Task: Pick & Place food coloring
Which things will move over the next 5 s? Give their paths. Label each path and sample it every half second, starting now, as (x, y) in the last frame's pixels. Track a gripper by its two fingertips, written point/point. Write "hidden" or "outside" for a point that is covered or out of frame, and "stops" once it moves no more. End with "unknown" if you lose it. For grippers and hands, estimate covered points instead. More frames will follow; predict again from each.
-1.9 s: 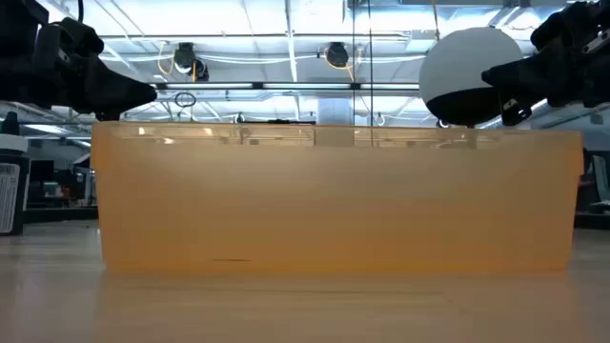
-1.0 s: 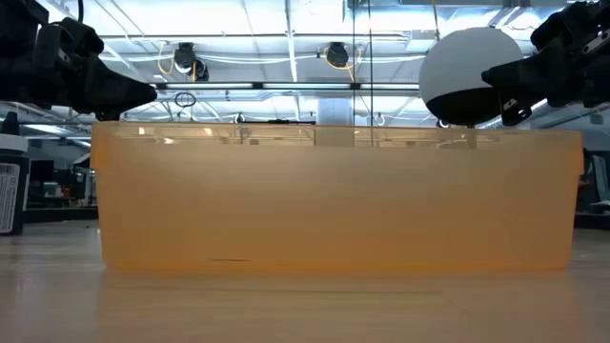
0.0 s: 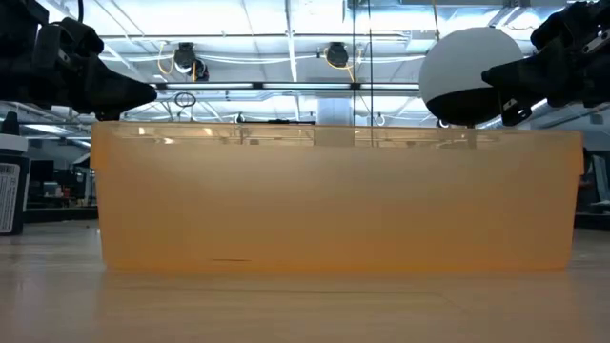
robot's right gripper: (482, 97)/(482, 97) (482, 97)/(482, 97) (481, 87)/(481, 87) (473, 66)/(473, 66) (470, 60)/(467, 62) (536, 112)/(529, 116) (565, 201)/(533, 199) (527, 198)/(501, 196) (488, 162)/(482, 157) (467, 179)/(465, 178) (472, 209)/(466, 204)

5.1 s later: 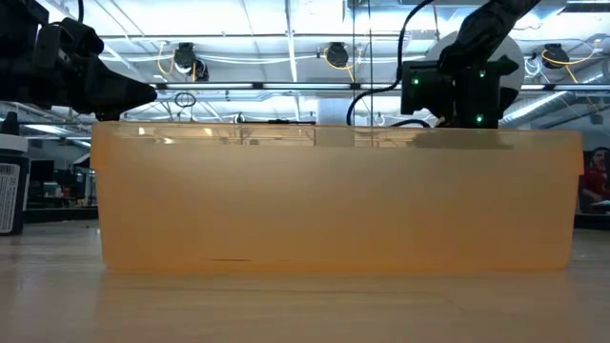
dark food coloring bottle: hidden hidden hidden hidden (429, 67) (400, 66) hidden hidden hidden hidden hidden
robot's right gripper: (473, 213)/(466, 207) (474, 212)/(470, 207) (473, 212)/(470, 208) (472, 210)/(471, 208) (447, 119)/(446, 120) (391, 79)/(387, 82) (402, 173)/(397, 174) (419, 220)/(411, 218) (406, 170)/(395, 172) (520, 145)/(511, 146) (506, 220)/(505, 220)

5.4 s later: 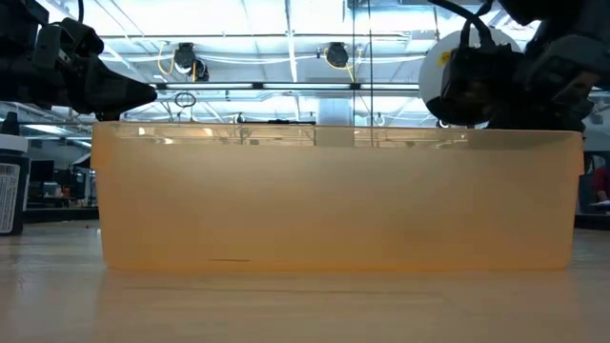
yellow food coloring bottle: hidden hidden hidden hidden hidden hidden hidden hidden hidden (399, 43) (367, 67)
robot's left gripper: (160, 95)/(158, 92) (160, 95)/(158, 92) (160, 95)/(158, 92) (160, 95)/(158, 92) (160, 95)/(158, 92) (160, 95)/(158, 92) (160, 95)/(158, 92) (160, 95)/(158, 92) (160, 95)/(158, 92) (162, 70)/(160, 65) (208, 63)/(207, 56)
robot's right gripper: (479, 202)/(479, 202) (491, 207)/(491, 207) (522, 236)/(522, 236) (525, 216)/(524, 216) (500, 212)/(486, 211) (486, 235)/(475, 231) (493, 247)/(492, 246) (503, 181)/(501, 182) (450, 63)/(447, 67) (396, 51)/(394, 54) (352, 82)/(351, 84)

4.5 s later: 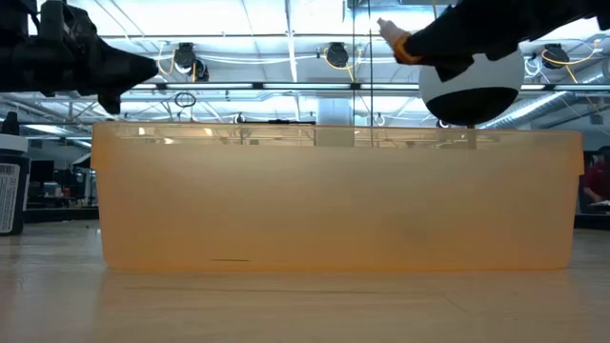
yellow food coloring bottle: (399, 43) (367, 67) (349, 82) (349, 81) (348, 79) (347, 80) (347, 80) (347, 81) (330, 67) (244, 91) hidden
robot's left gripper: (162, 70)/(160, 65) (208, 63)/(207, 56) (313, 76)/(316, 68) (334, 75)/(335, 63) (346, 50)/(345, 33) (356, 82)/(357, 70) (351, 84)/(355, 78) (352, 81)/(353, 78) (344, 71)/(344, 69) (254, 95)/(253, 92) (236, 172)/(235, 168)
robot's right gripper: (396, 51)/(394, 54) (352, 82)/(351, 84) (346, 91)/(345, 92) (348, 92)/(347, 93) (345, 88)/(344, 90) (345, 88)/(344, 90) (346, 88)/(344, 90) (346, 88)/(344, 90) (344, 84)/(342, 87) (351, 64)/(347, 71) (359, 27)/(354, 35)

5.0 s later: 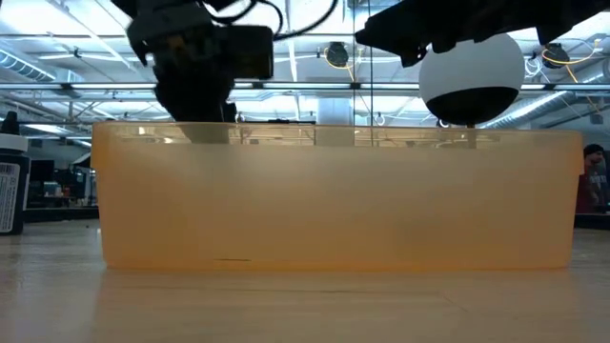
robot's left gripper: (236, 172)/(235, 168) (223, 215)/(221, 213) (239, 173)/(237, 162) (229, 23)/(226, 7) (169, 64)/(166, 50) (151, 88)/(148, 75) stops
robot's right gripper: (359, 27)/(354, 35) (359, 30)/(355, 38) (360, 31)/(355, 39) (373, 31)/(368, 38) (389, 18)/(383, 26) (389, 19)/(383, 27) (395, 49)/(390, 54) (434, 117)/(430, 118) (437, 161)/(435, 162) (449, 196)/(447, 194) (446, 214)/(443, 212)

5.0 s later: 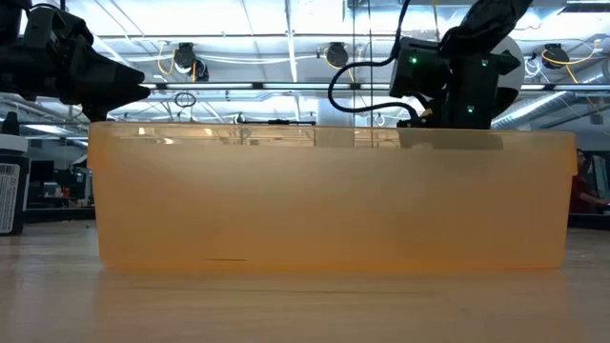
dark green food coloring bottle: hidden hidden hidden (394, 69) (399, 101) (409, 154) (418, 207) (422, 231) stops
robot's right gripper: (446, 214)/(443, 212) (443, 216)/(441, 215) (440, 210)/(439, 209) (392, 67)/(390, 70) (416, 134)/(410, 134) (416, 147)/(408, 148) (425, 231)/(415, 228) (424, 175)/(399, 177) (422, 94)/(417, 94) (438, 157)/(438, 153) (428, 188)/(428, 186)

